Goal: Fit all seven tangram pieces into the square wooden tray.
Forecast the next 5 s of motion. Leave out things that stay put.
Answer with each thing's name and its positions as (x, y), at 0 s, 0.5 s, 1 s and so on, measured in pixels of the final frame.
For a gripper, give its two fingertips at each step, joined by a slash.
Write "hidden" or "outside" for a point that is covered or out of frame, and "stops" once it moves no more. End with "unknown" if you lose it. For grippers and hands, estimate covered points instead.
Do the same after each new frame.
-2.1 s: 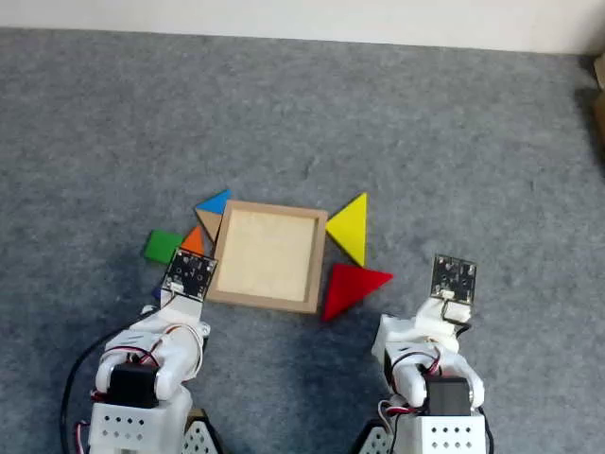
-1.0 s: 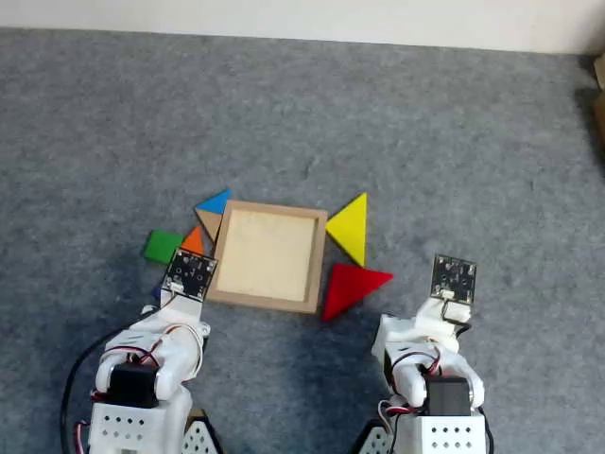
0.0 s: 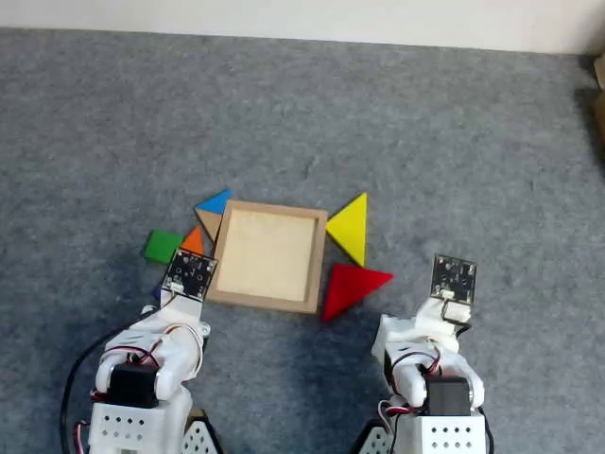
yellow large triangle: (352, 228) (352, 228) (352, 228) (352, 228) (352, 228) (355, 231) (377, 245) (394, 251) stops
left gripper: (157, 309)/(169, 313) (150, 307)/(163, 311) (143, 305)/(156, 308) stops
right gripper: (408, 322)/(423, 324) (406, 293)/(421, 294) (404, 264)/(419, 265) (388, 230)/(413, 235) (355, 197)/(384, 201) (340, 207)/(370, 209) (357, 234)/(386, 232) (373, 224)/(403, 222) (367, 225)/(402, 223) (367, 237)/(407, 236) (368, 249)/(411, 249)

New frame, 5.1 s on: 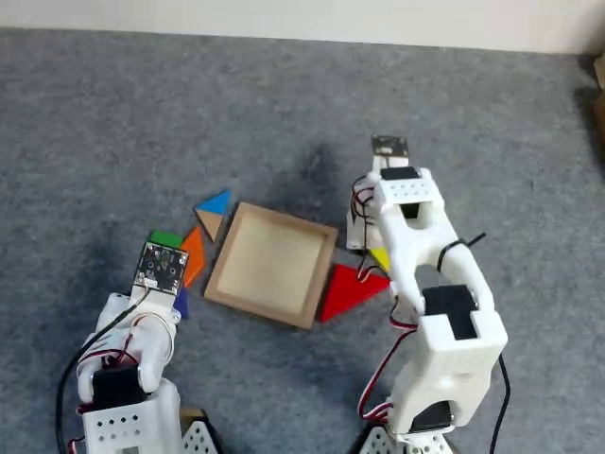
yellow large triangle: (394, 251) (394, 250) (394, 249) (398, 245) (405, 239) (354, 232) (302, 241) (292, 243) (287, 242) stops
right gripper: (368, 252)/(412, 252) (370, 250)/(411, 251) (372, 249)/(410, 250) (377, 244)/(413, 245) (384, 237)/(420, 238) (336, 241)/(367, 224) (291, 258)/(311, 228) (295, 260)/(319, 232) (309, 257)/(340, 234) (329, 266)/(368, 260) (336, 271)/(376, 285)

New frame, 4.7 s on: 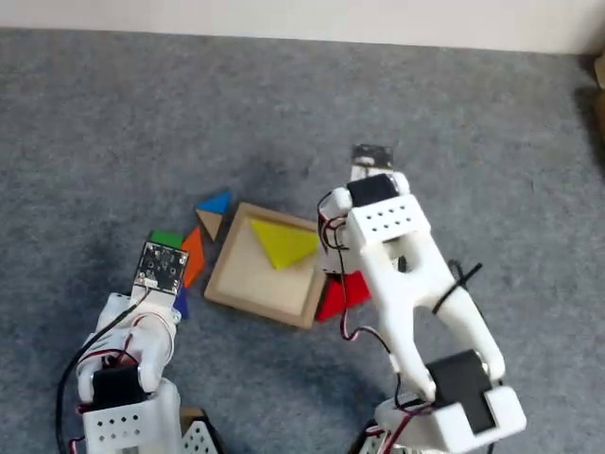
red large triangle: (350, 288) (350, 288) (351, 288) (362, 285) (375, 277) (375, 277) (375, 276) (376, 273) (376, 270) (363, 265) (322, 260)
right gripper: (338, 273)/(381, 277) (334, 270)/(373, 289) (338, 274)/(376, 295) (352, 268)/(396, 277) (376, 257)/(418, 259) (371, 267)/(409, 258) (369, 273)/(402, 256) (367, 276)/(396, 255) (365, 280)/(389, 253) (350, 272)/(378, 252) (307, 263)/(339, 252)

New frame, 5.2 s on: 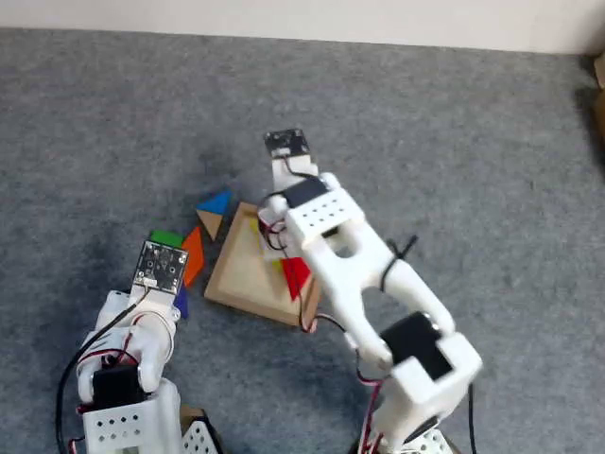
yellow large triangle: (285, 242) (285, 242) (285, 241) (283, 241) (282, 240) (281, 239) (280, 238) (280, 237) (281, 236) (281, 236) (288, 228)
red large triangle: (301, 257) (252, 248) (251, 255) (251, 255) (249, 256) (246, 257) (243, 258) (242, 258) (243, 258) (243, 258) (252, 253)
right gripper: (285, 259)/(319, 253) (237, 246)/(272, 247) (234, 253)/(271, 254) (254, 236)/(292, 227) (265, 232)/(302, 220) (269, 238)/(303, 225) (274, 244)/(305, 230) (282, 254)/(311, 241) (293, 266)/(320, 256) (304, 277)/(330, 271) (320, 269)/(347, 266)

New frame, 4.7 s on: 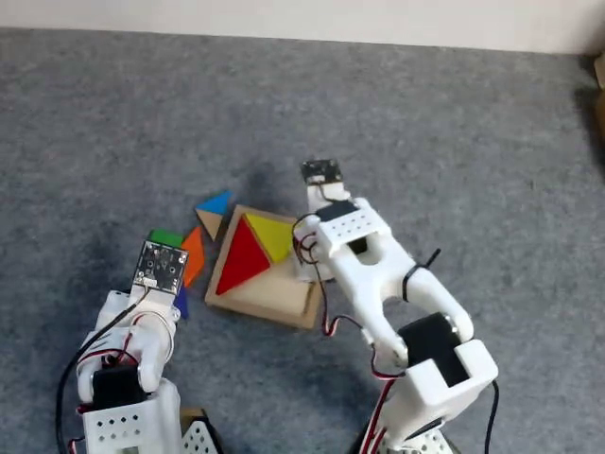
yellow large triangle: (282, 236) (293, 223) (302, 214) stops
red large triangle: (243, 258) (258, 250) (269, 243) stops
square wooden tray: (271, 267) (287, 254) (299, 244) stops
dark blue triangle: (174, 290) (174, 290) (174, 290) (174, 290) (174, 290) (174, 290) (174, 290) hidden hidden (170, 278) (170, 278)
left gripper: (140, 303)/(153, 305) (134, 302)/(151, 305) (125, 301)/(151, 305) (106, 296)/(158, 305) (99, 295)/(164, 307) (112, 298)/(174, 311) (133, 297)/(193, 309) (144, 287)/(202, 298) (141, 269)/(195, 278) (138, 252)/(188, 259) (135, 237)/(181, 244)
right gripper: (308, 282)/(334, 277) (329, 260)/(355, 259) (351, 250)/(378, 252) (382, 287)/(406, 287) (404, 321)/(425, 323) (411, 340)/(429, 344) (415, 337)/(430, 341) (418, 335)/(432, 338) (422, 334)/(436, 337) stops

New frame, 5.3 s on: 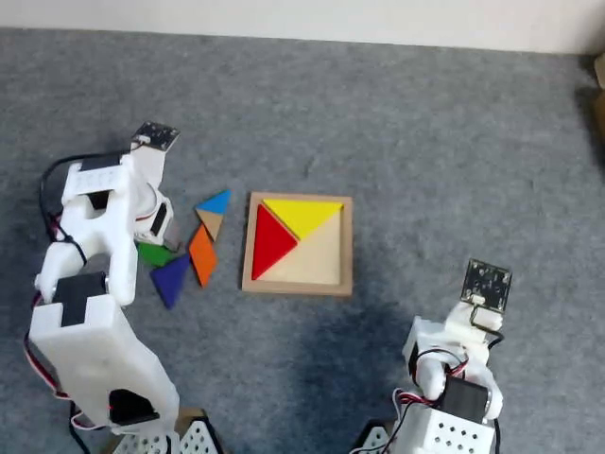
green square: (157, 249) (155, 256) (155, 257) (155, 257) (155, 257) (154, 256) (160, 257) (162, 257) (164, 257) (161, 255) (168, 258)
dark blue triangle: (170, 278) (173, 283) (173, 284) (173, 284) (173, 284) (171, 287) (172, 288) stops
left gripper: (138, 239)/(178, 252) (162, 227)/(192, 241) (165, 224)/(198, 238) (147, 235)/(188, 250) (128, 246)/(178, 262) (134, 247)/(177, 263) (139, 242)/(171, 254) (139, 244)/(176, 258) (138, 247)/(181, 261) (141, 247)/(181, 260) (151, 250)/(188, 263)

